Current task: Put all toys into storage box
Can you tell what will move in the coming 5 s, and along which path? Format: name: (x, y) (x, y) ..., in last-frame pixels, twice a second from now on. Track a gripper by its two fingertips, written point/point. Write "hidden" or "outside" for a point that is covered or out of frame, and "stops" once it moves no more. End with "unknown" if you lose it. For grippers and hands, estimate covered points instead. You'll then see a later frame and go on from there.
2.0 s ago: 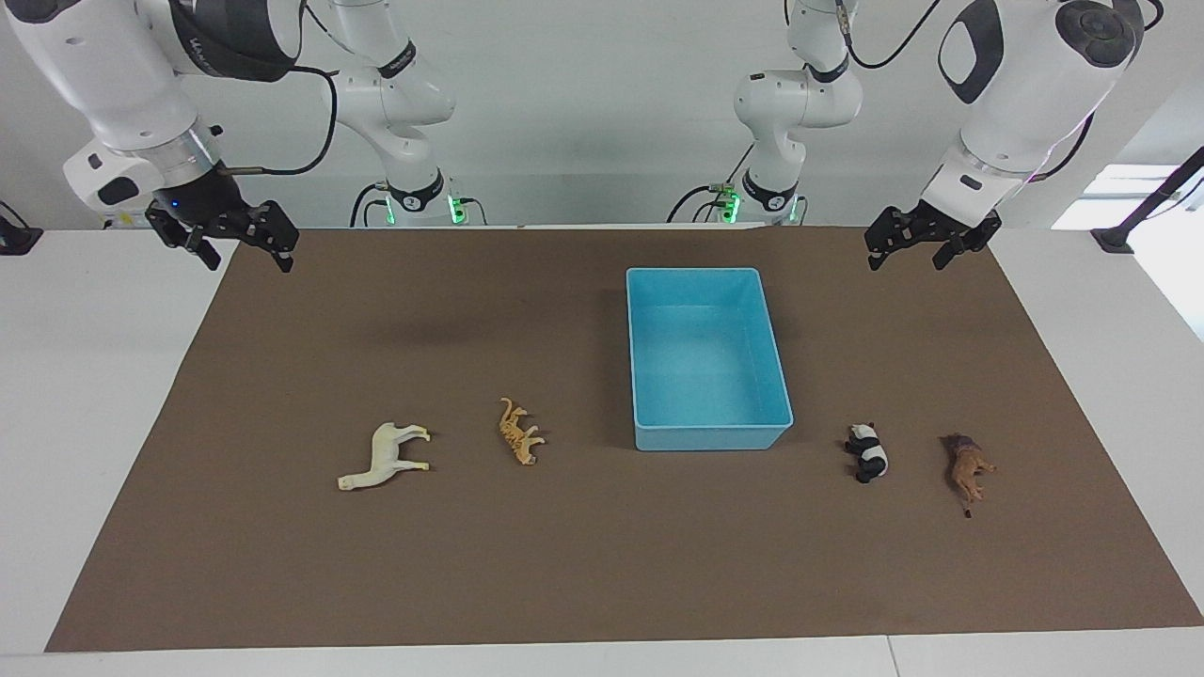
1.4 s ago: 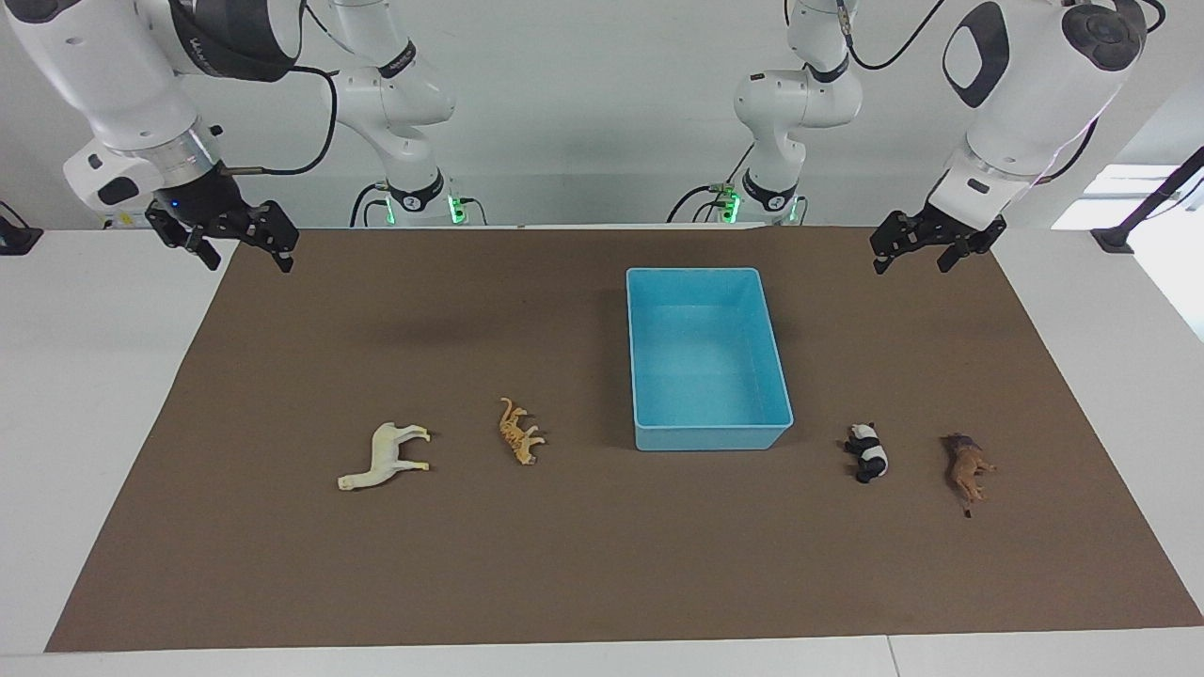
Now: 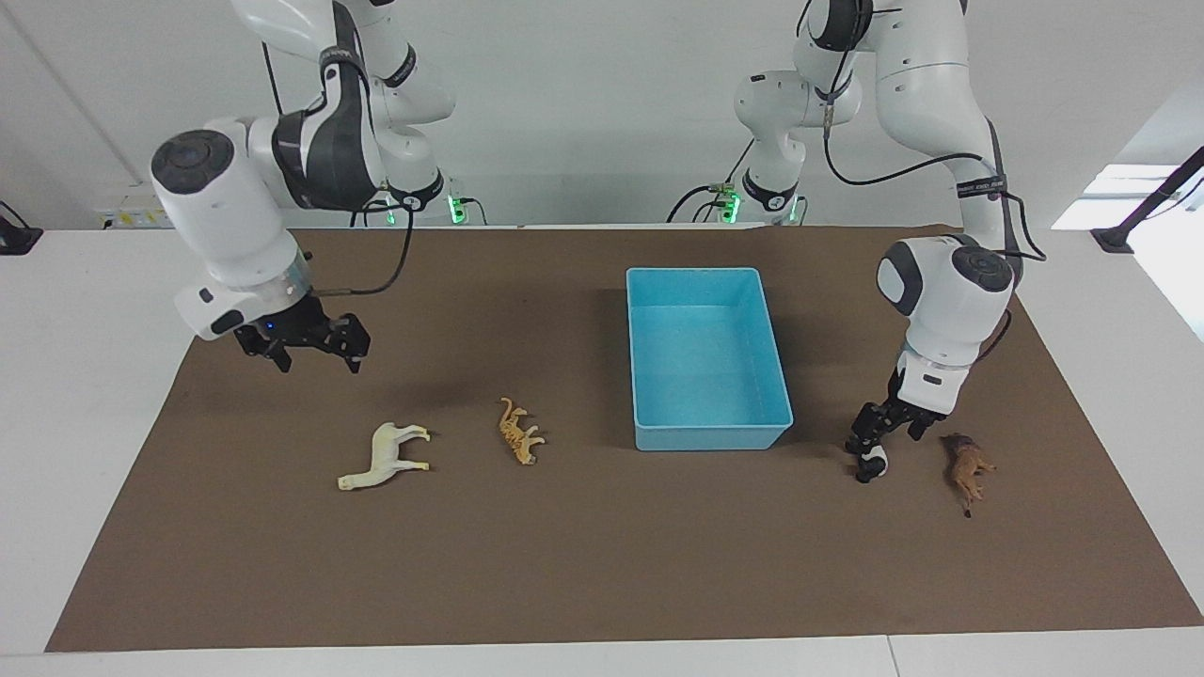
black and white toy panda: (867, 451) (867, 451) (867, 451) (869, 453) (875, 453) (881, 421) (731, 407) (666, 404) (651, 408) stops
cream toy llama: (386, 457) (386, 457) (386, 457) (386, 457) (386, 457) (386, 459) (387, 460) (388, 462) (443, 427) (673, 344) (720, 353)
left gripper: (286, 370)/(356, 370) (326, 433)/(394, 431) (345, 451)/(411, 444) (355, 453)/(418, 442) (357, 453)/(419, 444) (358, 457)/(418, 446) (365, 460)/(410, 452) (370, 461)/(405, 453) (426, 422)/(462, 412) (654, 343)/(685, 332) (704, 355)/(731, 344)
right gripper: (856, 457)/(912, 438) (851, 459)/(900, 445) (849, 461)/(892, 449) (854, 463)/(886, 453) (862, 462)/(888, 454) (870, 425)/(894, 428) (736, 390)/(751, 398) (716, 362)/(728, 369) (877, 385)/(933, 369) (964, 426)/(1020, 413) (952, 448)/(1004, 437)

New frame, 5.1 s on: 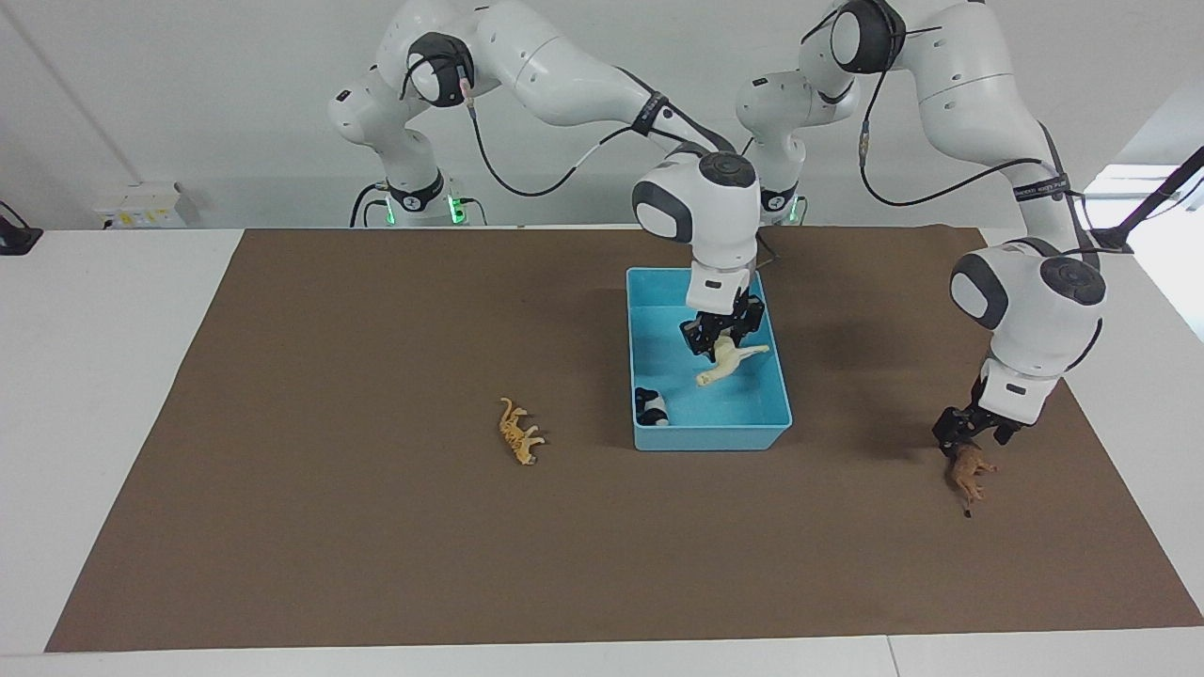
cream toy llama: (728, 357) (713, 378) stops
orange toy tiger: (519, 433) (519, 433) (519, 433) (519, 433) (519, 433) (520, 434) (524, 435) (530, 432) (563, 419) (693, 362) (675, 372)
brown toy lion: (967, 468) (967, 468) (967, 468) (967, 468) (971, 463) (975, 446) (912, 408) (784, 366) (706, 321) stops
left gripper: (713, 359)/(739, 348) (669, 355)/(727, 347) (576, 406)/(637, 394) (486, 460)/(547, 443) (494, 459)/(551, 439) (499, 460)/(547, 440) (508, 458)/(542, 442) (517, 451)/(543, 438) (551, 436)/(572, 423) (683, 374)/(707, 363) (678, 374)/(726, 363)
right gripper: (948, 453)/(999, 442) (943, 448)/(987, 440) (947, 448)/(982, 441) (952, 449)/(980, 442) (956, 445)/(982, 438) (961, 426)/(985, 420) (898, 385)/(920, 381) (768, 342)/(788, 340) (750, 298)/(769, 305) (864, 251)/(924, 237) (873, 269)/(935, 259)

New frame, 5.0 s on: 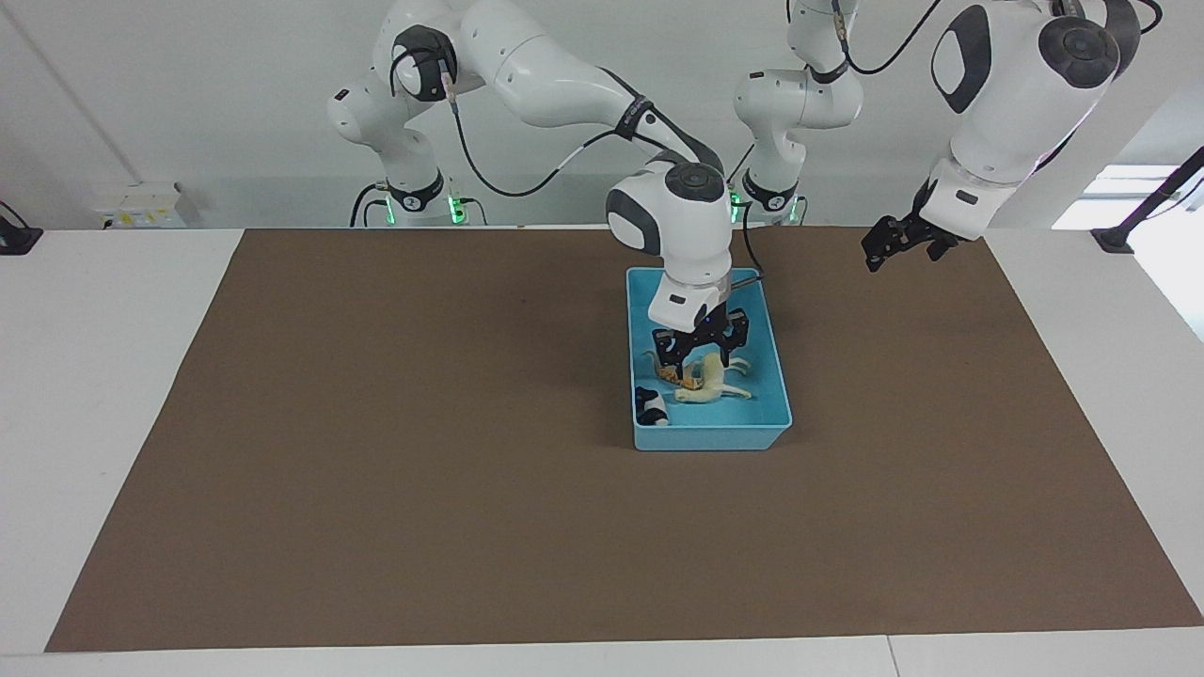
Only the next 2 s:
left gripper: (679, 374)/(726, 363) (629, 381)/(697, 370) (357, 438)/(436, 427) (287, 387)/(361, 383) (267, 305)/(342, 303)

